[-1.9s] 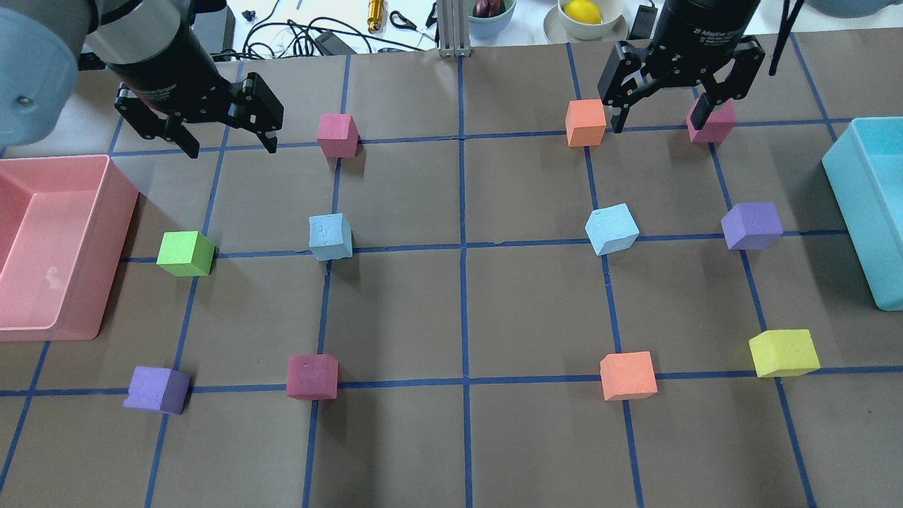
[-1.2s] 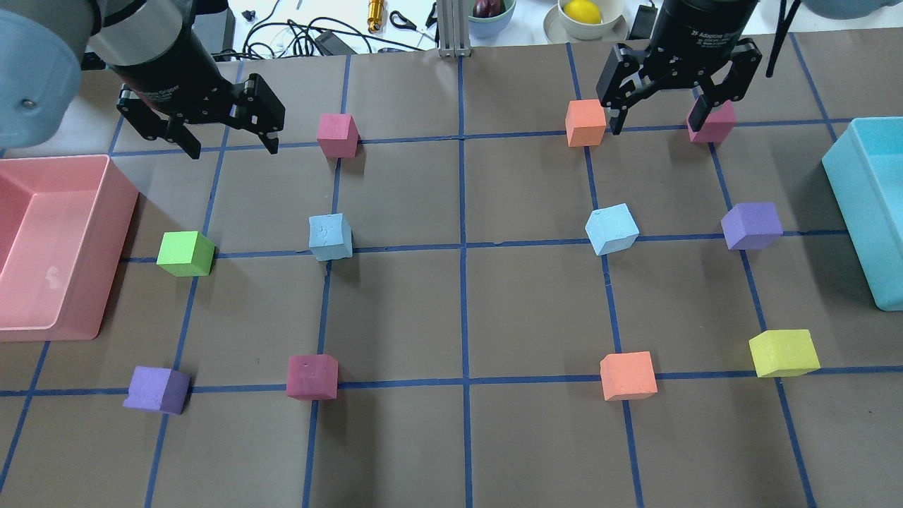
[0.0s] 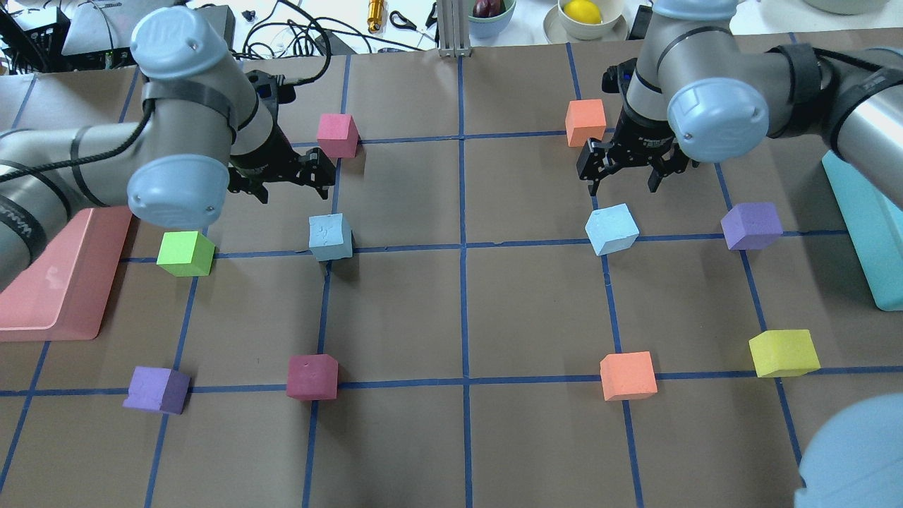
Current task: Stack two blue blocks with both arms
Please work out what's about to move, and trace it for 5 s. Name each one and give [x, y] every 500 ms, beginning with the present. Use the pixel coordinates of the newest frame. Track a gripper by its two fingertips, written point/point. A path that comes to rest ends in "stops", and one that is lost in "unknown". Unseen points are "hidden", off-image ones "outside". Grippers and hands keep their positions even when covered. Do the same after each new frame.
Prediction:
light blue block: [330, 236] [330, 236] [330, 236] [330, 236] [330, 236] [331, 236] [332, 234] [330, 218] [328, 202] [327, 179] [357, 159]
light blue block: [611, 229] [611, 227] [612, 225] [612, 222] [589, 196] [533, 157] [483, 160] [474, 167] [467, 172] stops
robot's left gripper: [269, 198]/[324, 194] [306, 225]/[354, 217] [306, 233]/[353, 227] [306, 239]/[353, 234] [309, 242]/[356, 237] [309, 241]/[356, 237] [320, 239]/[347, 237] [318, 222]/[343, 219] [315, 203]/[341, 201] [312, 182]/[339, 179] [331, 162]/[358, 158]
robot's right gripper: [594, 189]/[649, 186] [587, 215]/[638, 212] [590, 231]/[640, 225] [594, 237]/[630, 234] [583, 197]/[615, 199] [510, 152]/[540, 156] [467, 163]/[495, 166] [457, 170]/[485, 173] [454, 174]/[483, 177] [444, 167]/[490, 173] [463, 145]/[513, 152]

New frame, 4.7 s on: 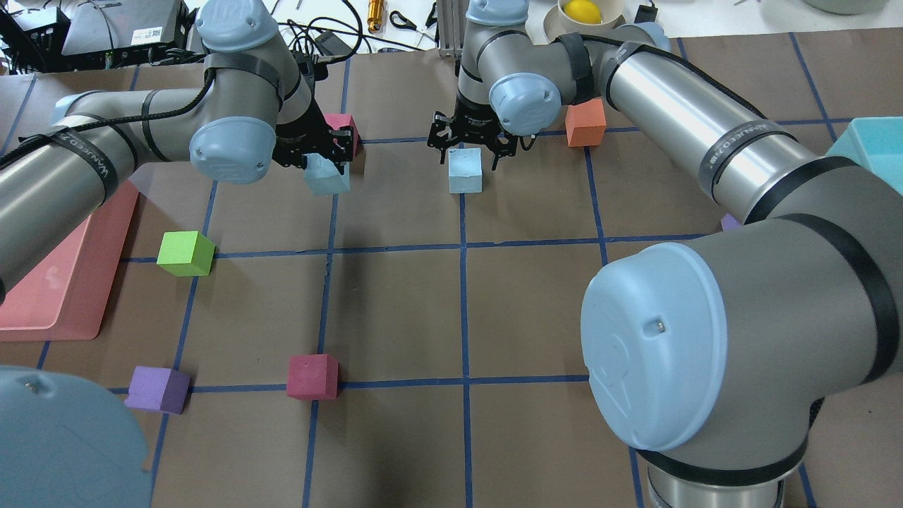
light blue block: [327, 171] [373, 152] [418, 134] [447, 134] [454, 142] [461, 150] stops
robot's left gripper: [314, 175]/[341, 172] [347, 154]/[374, 150] [402, 134]/[429, 128] [443, 142]/[469, 137] [449, 151]/[475, 147] [451, 156]/[476, 152] [445, 155]/[485, 149] [398, 112]/[451, 104] [273, 93]/[337, 86] [185, 119]/[264, 114] [187, 152]/[262, 148]
robot's right gripper: [446, 161]/[492, 167] [488, 134]/[539, 142] [579, 130]/[639, 132] [621, 147]/[689, 148] [633, 145]/[704, 146] [640, 150]/[715, 151] [641, 173]/[716, 174] [632, 178]/[707, 178] [623, 185]/[698, 182] stops

